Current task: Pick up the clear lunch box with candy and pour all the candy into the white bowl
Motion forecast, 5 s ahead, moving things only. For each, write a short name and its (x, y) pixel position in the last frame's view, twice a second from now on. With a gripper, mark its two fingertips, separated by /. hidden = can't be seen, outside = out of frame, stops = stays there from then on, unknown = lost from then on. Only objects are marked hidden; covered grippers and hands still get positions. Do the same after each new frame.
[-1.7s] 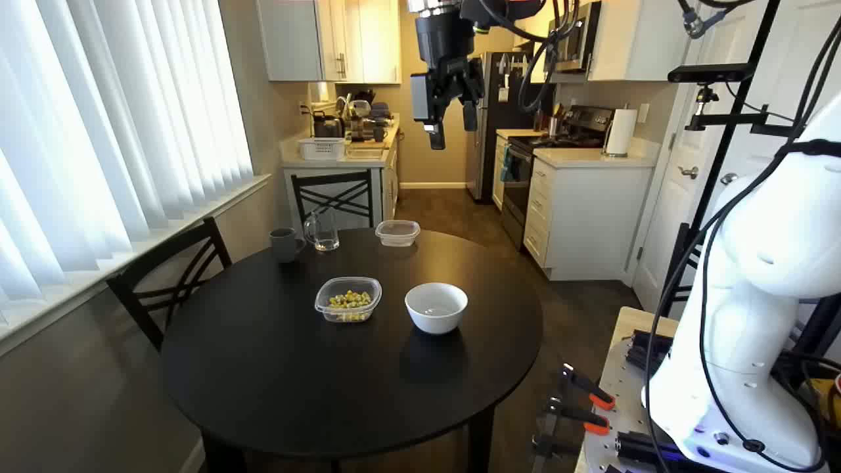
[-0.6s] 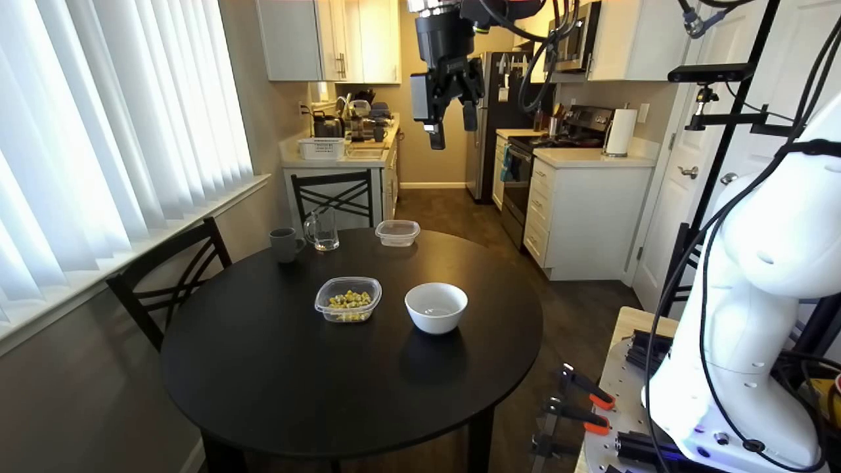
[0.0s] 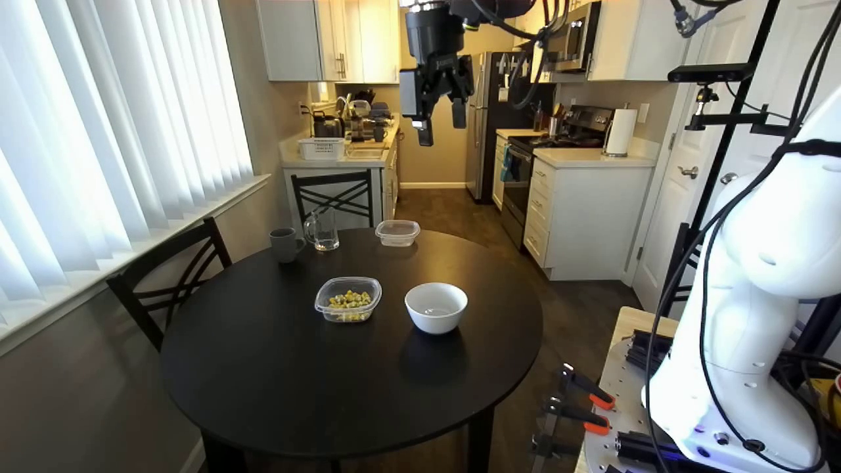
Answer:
gripper: (459, 128)/(427, 144) (394, 182)/(360, 197) (397, 239)/(365, 253) (380, 254)/(346, 262) (377, 250)/(343, 258) (383, 260)/(350, 267) (388, 273)/(357, 278) (386, 278)/(356, 284) (389, 288)/(360, 294) (387, 295)/(365, 299) (378, 298)/(370, 300)

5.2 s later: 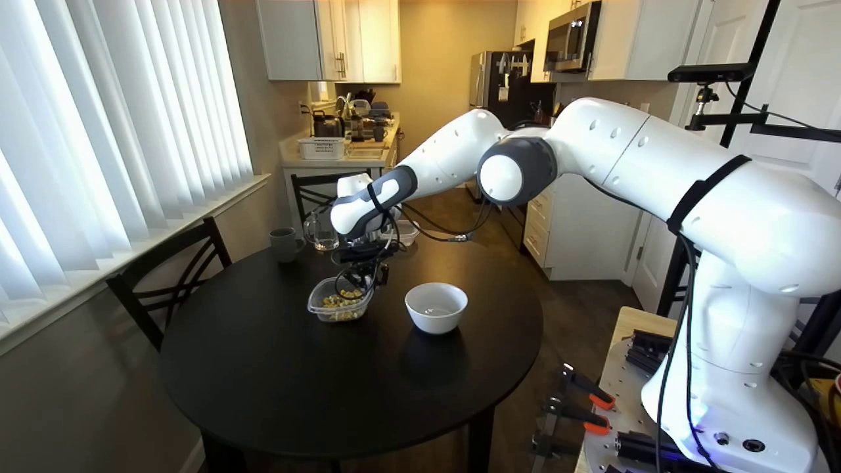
clear plastic lunch box: (342, 298) (341, 303) (348, 309) (360, 309) (375, 293) (383, 263) (396, 250) (396, 250) (399, 248) (402, 247) (411, 244)
gold wrapped candy: (343, 304) (342, 308) (350, 313) (361, 315) (376, 298) (383, 268) (396, 256) (396, 256) (399, 254) (402, 252) (411, 250)
gripper: (373, 297)/(369, 297) (371, 299)/(369, 299) (378, 301)/(377, 301) (388, 299)/(386, 300) (407, 286)/(406, 286) (413, 253)/(411, 253) (428, 245)/(426, 246) (428, 245)/(426, 246) (428, 245)/(426, 246) (430, 244)/(428, 245) (442, 239)/(441, 240)

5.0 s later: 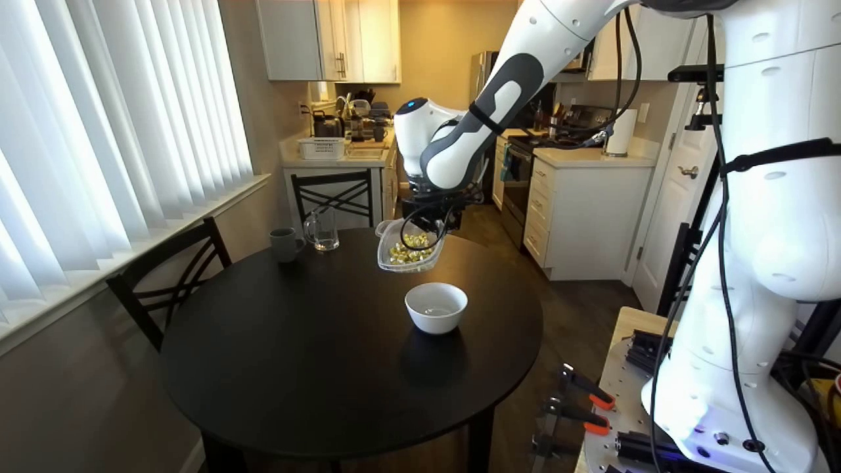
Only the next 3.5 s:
clear plastic lunch box: (411, 244) (442, 247) (462, 252) (476, 250) (479, 248) (477, 241) (475, 232) (473, 227)
gold wrapped candy: (411, 250) (442, 251) (462, 257) (475, 259) (476, 263) (462, 281) (446, 300) (438, 310)
gripper: (442, 239)/(441, 240) (472, 231)/(470, 231) (490, 228)/(488, 229) (502, 219)/(501, 220) (502, 219)/(501, 220) (500, 210)/(499, 211) (494, 200)/(493, 201) (493, 202)/(491, 202)

